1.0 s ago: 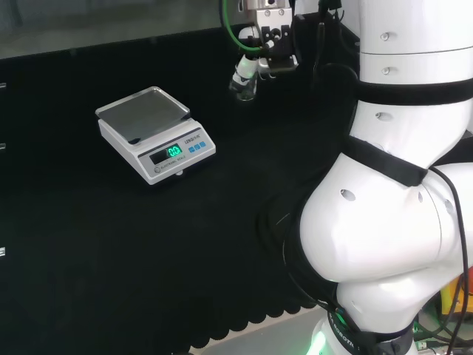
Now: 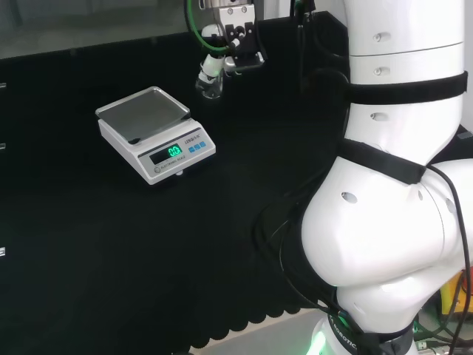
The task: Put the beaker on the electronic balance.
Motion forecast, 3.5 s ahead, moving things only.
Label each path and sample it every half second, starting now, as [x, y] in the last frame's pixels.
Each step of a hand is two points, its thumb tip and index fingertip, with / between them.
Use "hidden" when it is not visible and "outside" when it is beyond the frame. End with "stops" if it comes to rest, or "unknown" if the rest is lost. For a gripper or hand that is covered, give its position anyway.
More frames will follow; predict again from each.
clear glass beaker: [211, 83] [193, 78] [171, 78] [152, 94] [145, 106] [142, 108] [139, 108] [137, 108]
five-fingered robot hand: [201, 87]/[214, 70] [183, 81]/[194, 65] [160, 81]/[170, 65] [143, 97]/[150, 80] [137, 109]/[143, 92] [132, 107]/[138, 89] [127, 102]/[132, 83] [124, 98]/[129, 80]

